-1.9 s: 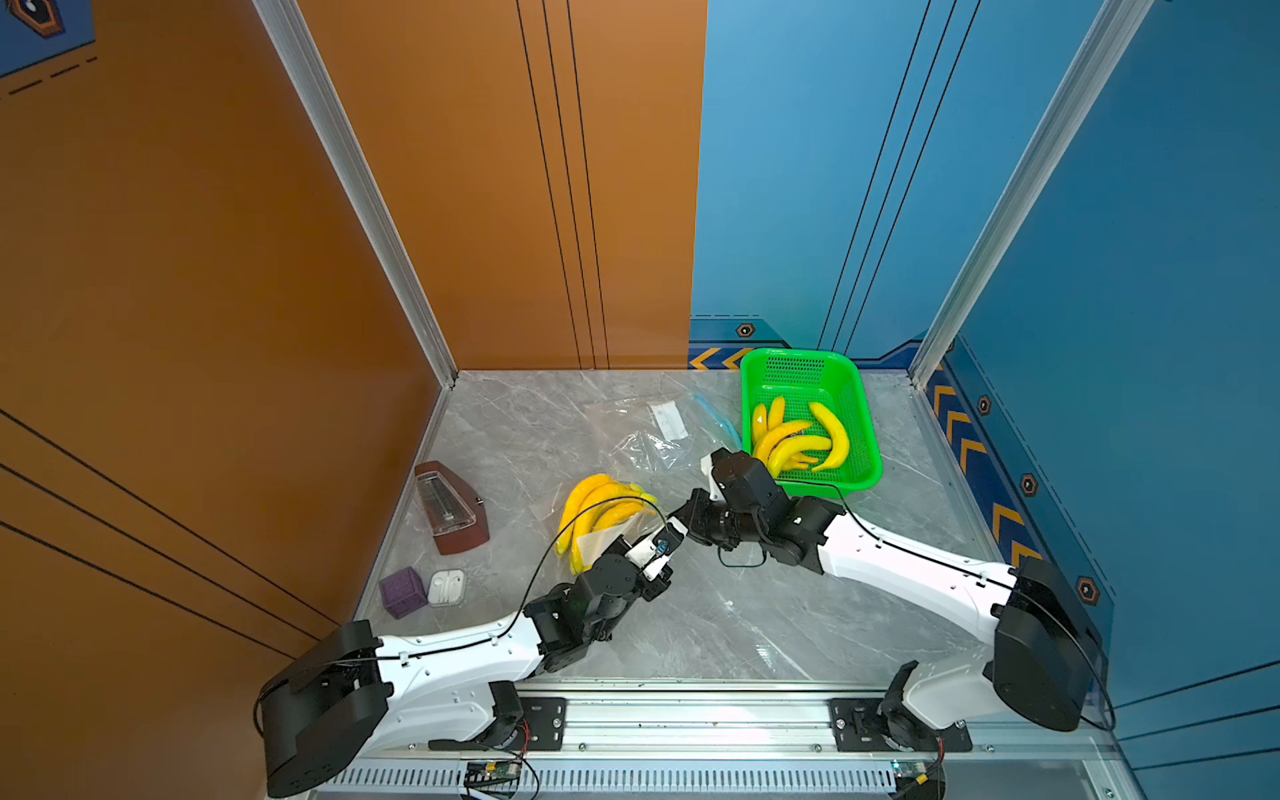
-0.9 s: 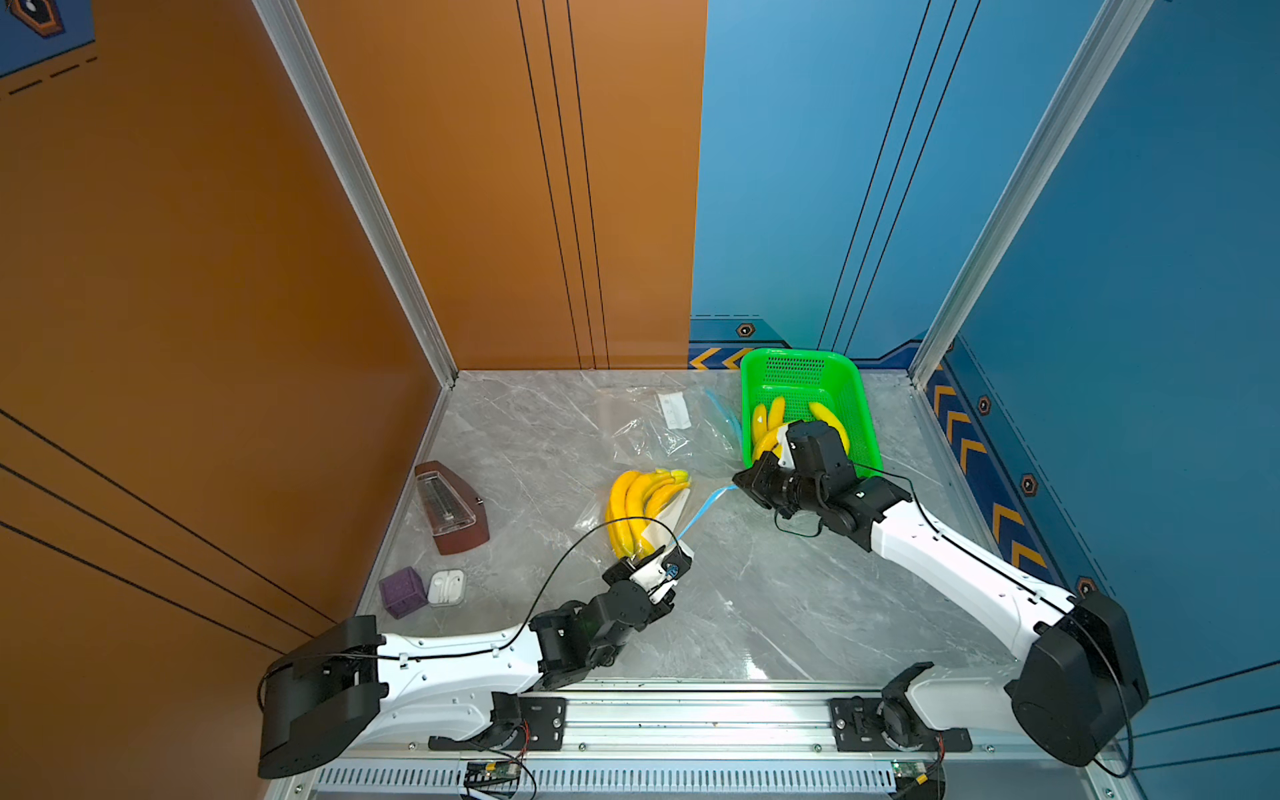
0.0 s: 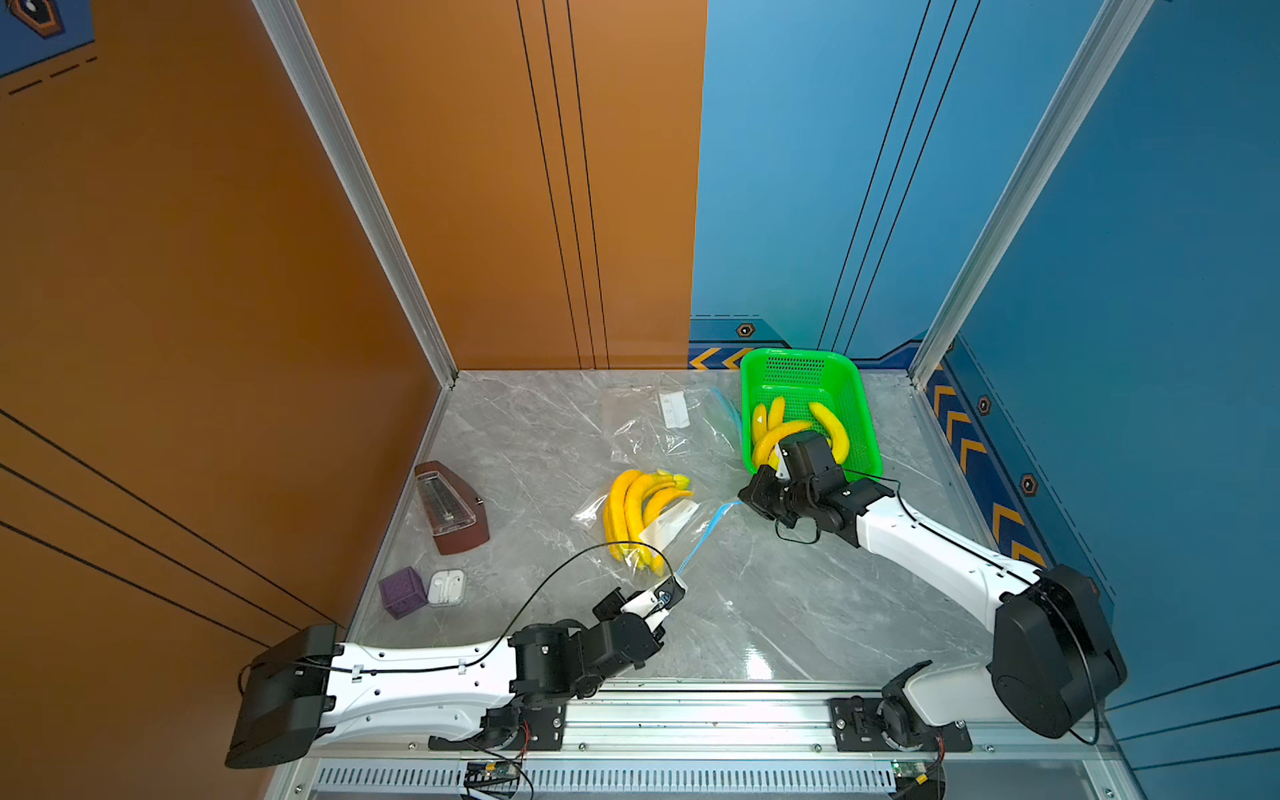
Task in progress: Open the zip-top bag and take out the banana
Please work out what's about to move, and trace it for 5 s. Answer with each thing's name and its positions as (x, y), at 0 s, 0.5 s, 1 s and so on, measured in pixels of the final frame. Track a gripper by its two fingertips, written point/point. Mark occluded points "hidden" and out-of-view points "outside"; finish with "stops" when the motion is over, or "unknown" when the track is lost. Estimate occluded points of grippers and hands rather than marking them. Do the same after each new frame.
robot's left gripper: (657, 591)/(662, 597) (652, 556)/(672, 573) (682, 573)/(705, 596) (665, 547)/(699, 573) (690, 572)/(717, 605) (693, 578)/(707, 595) (699, 579)/(703, 583) (696, 575)/(697, 576) (696, 577)/(698, 578) (697, 576)/(701, 580) (684, 575)/(700, 591)
robot's right gripper: (740, 494)/(741, 495) (736, 510)/(737, 510) (740, 521)/(741, 521) (747, 529)/(748, 530) (763, 522)/(783, 529) (756, 540)/(776, 545) (738, 560)/(756, 564) (719, 554)/(734, 555) (707, 562)/(722, 562) stops

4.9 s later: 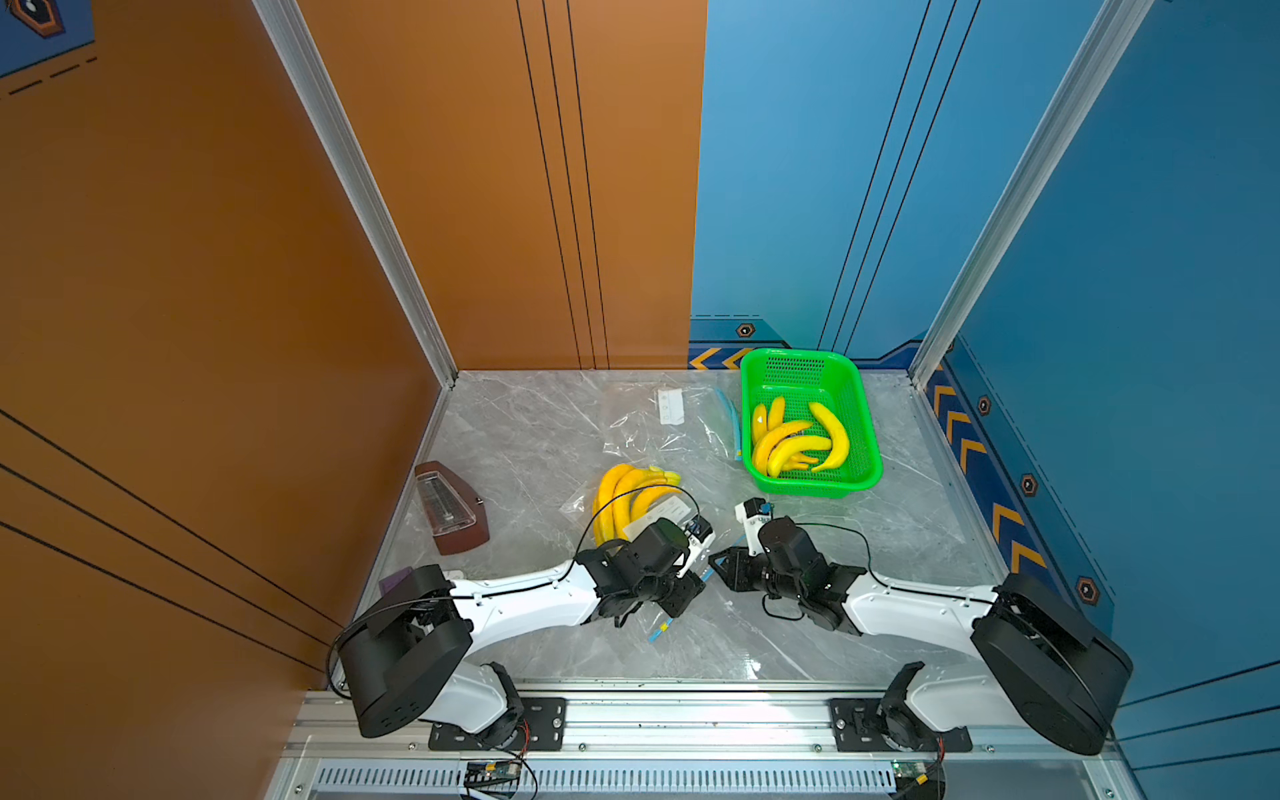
robot's left gripper: (686, 572)/(702, 588) (683, 578)/(696, 591) (680, 582)/(692, 595) (681, 589)/(685, 593) (685, 552)/(685, 552) (696, 563)/(697, 563) (699, 568)/(699, 568) (688, 555)/(688, 555) (682, 551)/(682, 551) (692, 556)/(693, 557) (699, 554)/(700, 554)
robot's right gripper: (710, 560)/(719, 560) (709, 562)/(719, 561) (708, 563)/(718, 562) (706, 561)/(718, 560) (727, 542)/(736, 540) (707, 550)/(716, 548) (697, 549)/(703, 549) (704, 553)/(710, 553) (698, 553)/(711, 551) (691, 556)/(704, 554) (683, 547)/(696, 545)

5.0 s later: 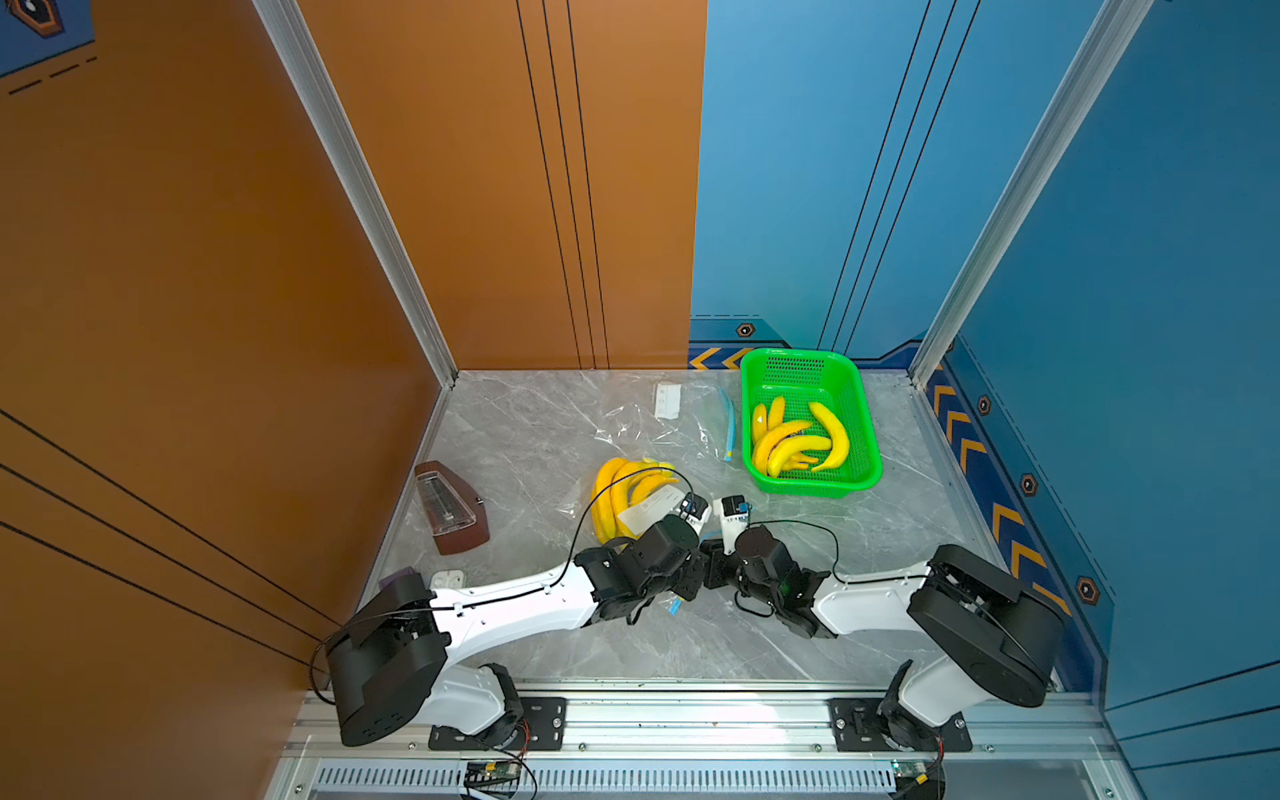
yellow banana: (608, 492) (606, 492) (600, 486) (603, 488) (607, 491) (606, 492) (606, 492) (619, 488) (626, 483) (627, 479) (633, 473)
robot's left gripper: (700, 554)/(700, 555) (684, 548)/(684, 548) (685, 528)/(685, 528) (697, 528)/(697, 528) (701, 539)/(701, 540) (640, 511)/(670, 521) (547, 508)/(590, 499) (571, 505)/(605, 498) (604, 513)/(610, 513) stops
robot's right gripper: (684, 548)/(697, 545) (678, 544)/(693, 540) (668, 568)/(682, 563) (663, 546)/(684, 540) (674, 537)/(693, 536) (661, 526)/(680, 524) (663, 531)/(682, 528) (654, 535)/(674, 530) (649, 523)/(669, 521) (656, 529)/(671, 527) (641, 537)/(661, 532)

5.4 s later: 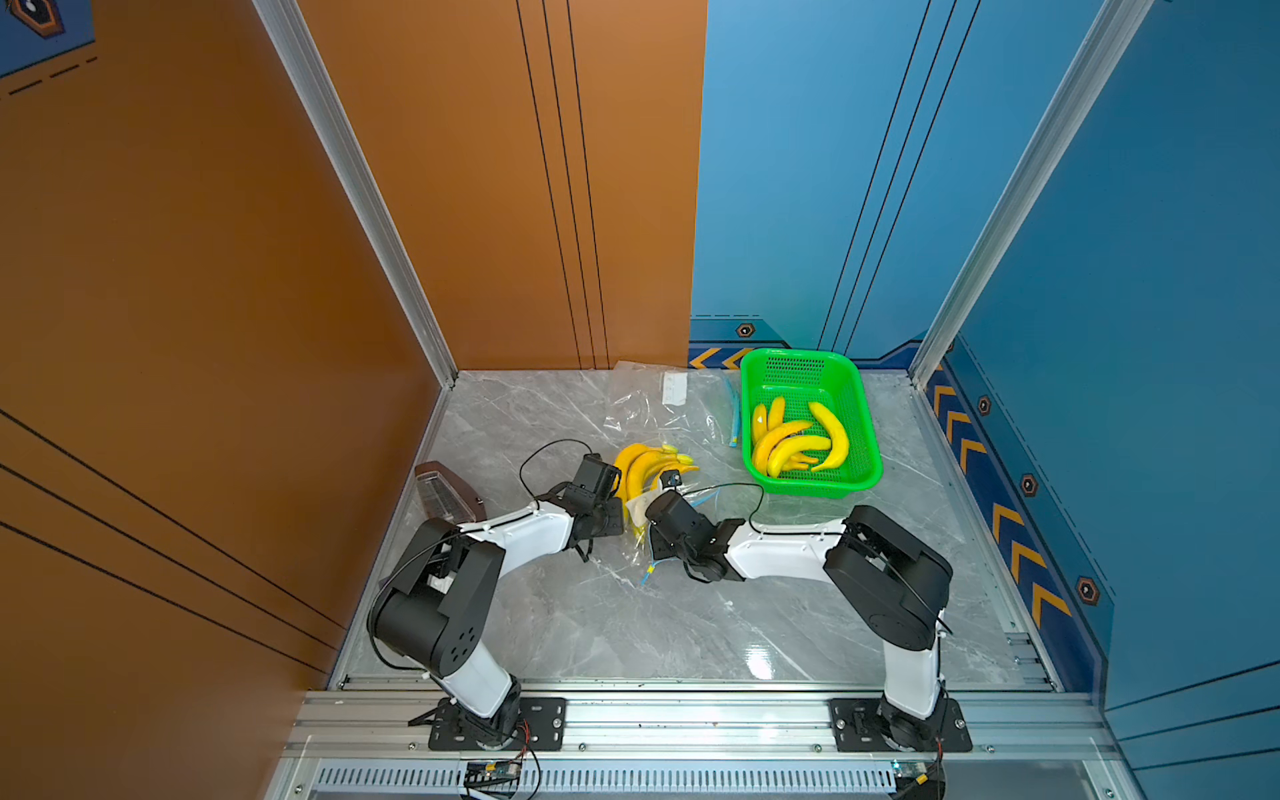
clear zip-top bag with blue zipper: (654, 502) (654, 504) (658, 518) (661, 523) (661, 522) (659, 521) (657, 517) (642, 522) (624, 529) (601, 535) (591, 526)
yellow banana: (660, 494) (662, 496) (668, 512) (672, 517) (672, 516) (671, 515) (673, 507) (669, 528) (663, 555) (654, 586) (655, 597)
yellow banana: (642, 484) (644, 486) (651, 500) (656, 505) (656, 504) (654, 503) (654, 499) (636, 498) (614, 498) (589, 503) (574, 494)
yellow banana: (630, 470) (630, 472) (637, 483) (642, 487) (642, 485) (640, 484) (638, 482) (622, 480) (602, 477) (579, 481) (560, 476)
robot's left gripper: (607, 518)/(607, 518) (605, 517)/(605, 517) (572, 498)/(572, 498) (580, 502)/(605, 496) (589, 489)/(618, 482) (601, 494)/(614, 490) (610, 492)/(610, 492) (581, 475)/(581, 475) (563, 475)/(564, 475) (545, 475)/(545, 475) (517, 475)/(517, 475)
robot's right gripper: (652, 527)/(671, 523) (658, 528)/(672, 525) (670, 554)/(684, 549) (665, 560)/(679, 555) (662, 557)/(676, 552) (662, 557)/(675, 552) (676, 539)/(690, 539) (669, 558)/(683, 556) (667, 586)/(681, 579) (667, 623)/(678, 611) (676, 648)/(685, 633)

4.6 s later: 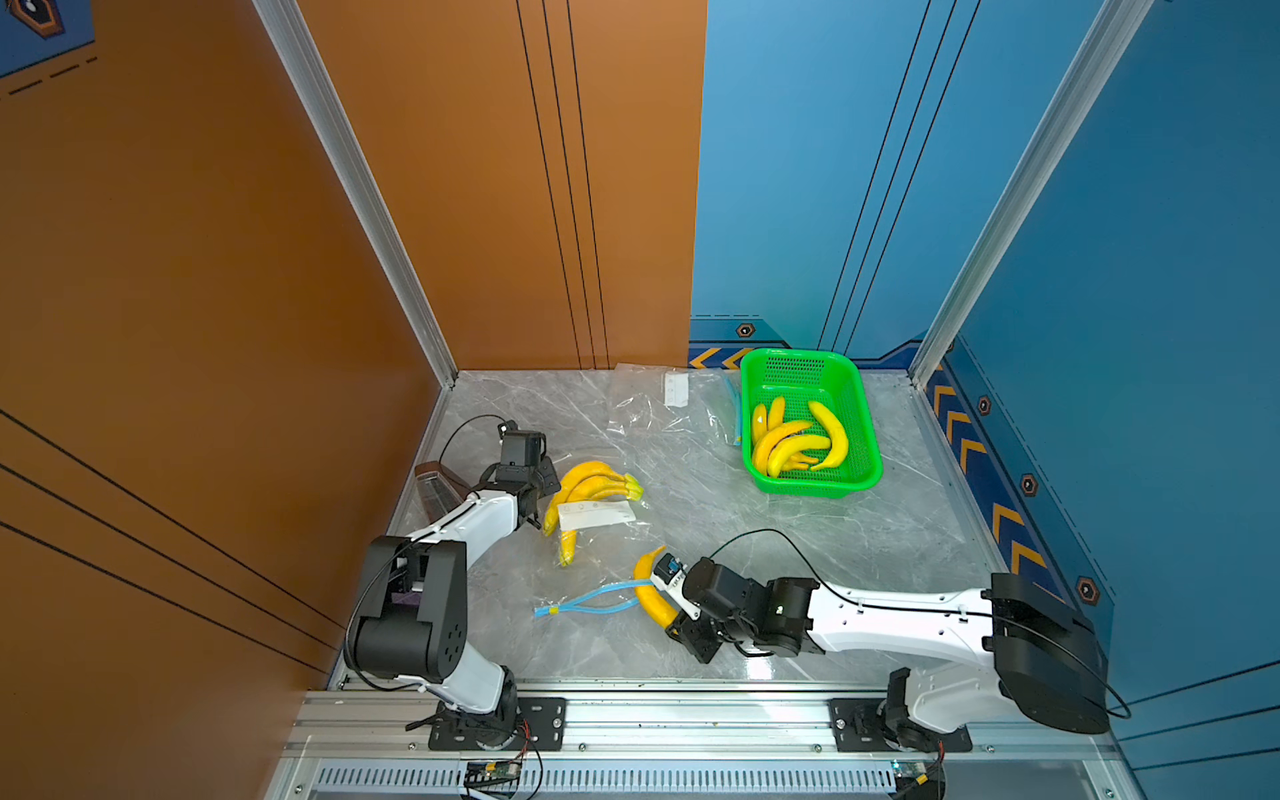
clear zip-top bag with blue zipper: (596, 536) (590, 524) (584, 520) (584, 520) (584, 520) (584, 520) (584, 520) (584, 520) (584, 518) (584, 514) (610, 512)
yellow banana: (652, 592) (656, 598) (718, 536) (804, 434) stops
yellow banana: (584, 504) (572, 492) (558, 490) (558, 490) (558, 490) (557, 489) (556, 488) (556, 488) (556, 488) (556, 486) (580, 488)
yellow banana: (574, 482) (556, 474) (542, 474) (542, 474) (542, 474) (541, 474) (540, 474) (540, 474) (540, 474) (538, 474) (560, 480)
robot's left gripper: (536, 475)/(536, 475) (515, 476)/(515, 476) (497, 484)/(505, 478) (492, 498)/(524, 476) (497, 494)/(533, 472) (502, 496)/(541, 477) (594, 521)/(638, 530) (602, 537)/(639, 561) (607, 543)/(622, 554) (604, 526)/(605, 526) (642, 520)/(643, 520)
robot's right gripper: (669, 632)/(679, 619) (677, 646)/(686, 631) (725, 578)/(737, 569) (788, 465)/(804, 466) (786, 454)/(801, 457) (769, 447)/(795, 454) (779, 450)/(811, 459) (777, 489)/(810, 496) (780, 489)/(813, 496) (742, 524)/(771, 525) (672, 548)/(692, 541)

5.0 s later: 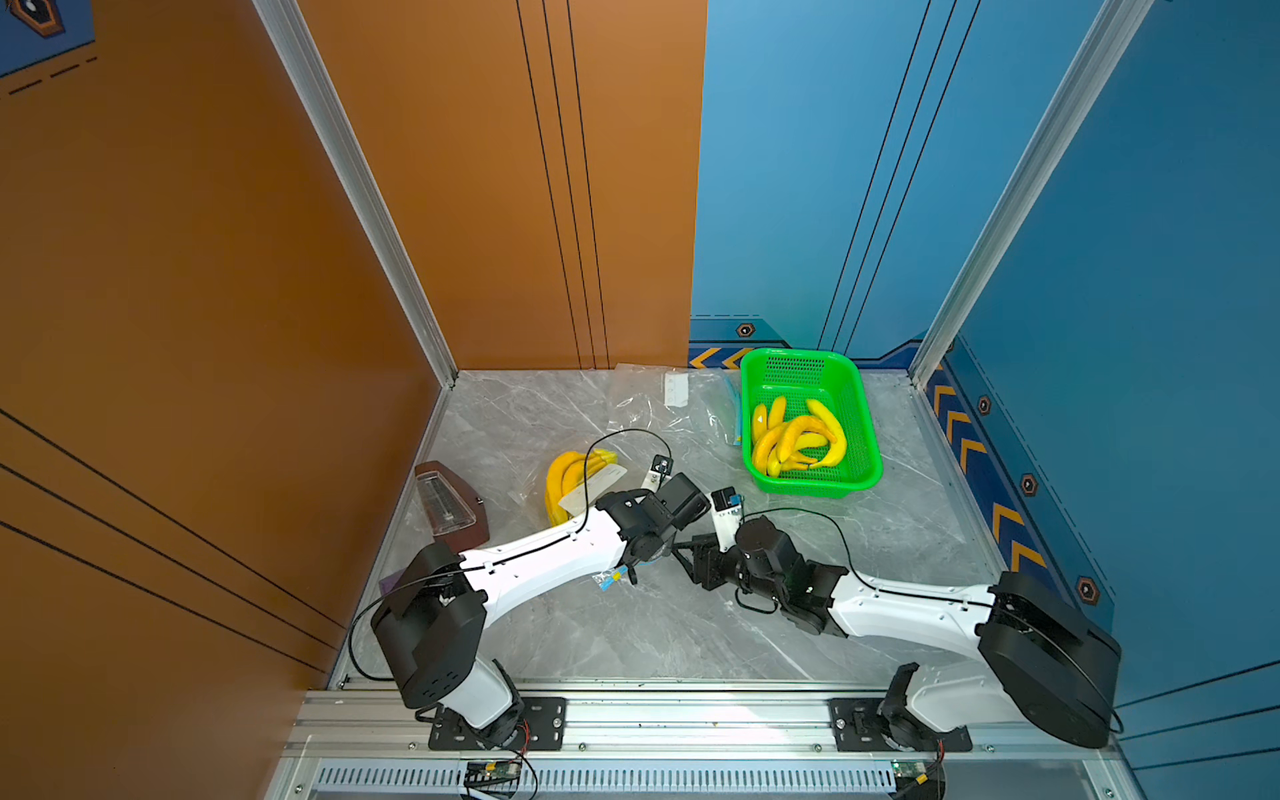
clear zip-top bag with blue zipper: (610, 512) (622, 514) (630, 516) (626, 518) (624, 518) (625, 520) (628, 524) (628, 524) (622, 522) (606, 525) (587, 526)
yellow banana: (580, 488) (592, 490) (598, 492) (598, 494) (598, 494) (602, 495) (612, 498) (616, 498) (618, 498) (621, 526) (616, 568)
yellow banana: (560, 480) (574, 480) (580, 482) (580, 484) (580, 484) (584, 485) (594, 486) (600, 486) (598, 480) (590, 477) (575, 477)
robot's left gripper: (642, 520)/(643, 520) (653, 512)/(654, 512) (663, 507)/(663, 507) (586, 502)/(622, 497) (523, 513)/(567, 494) (531, 502)/(558, 485) (569, 499)/(576, 495) (575, 501)/(579, 499) (567, 491)/(568, 490) (554, 468)/(554, 468) (541, 465)/(541, 465)
robot's right gripper: (672, 548)/(692, 541) (656, 538)/(672, 532) (643, 526)/(660, 522) (645, 533)/(665, 531) (639, 530)/(660, 524) (638, 535)/(660, 529) (622, 545)/(644, 534) (615, 540)/(636, 528) (622, 550)/(633, 544) (638, 566)/(648, 559) (636, 621)/(645, 610)

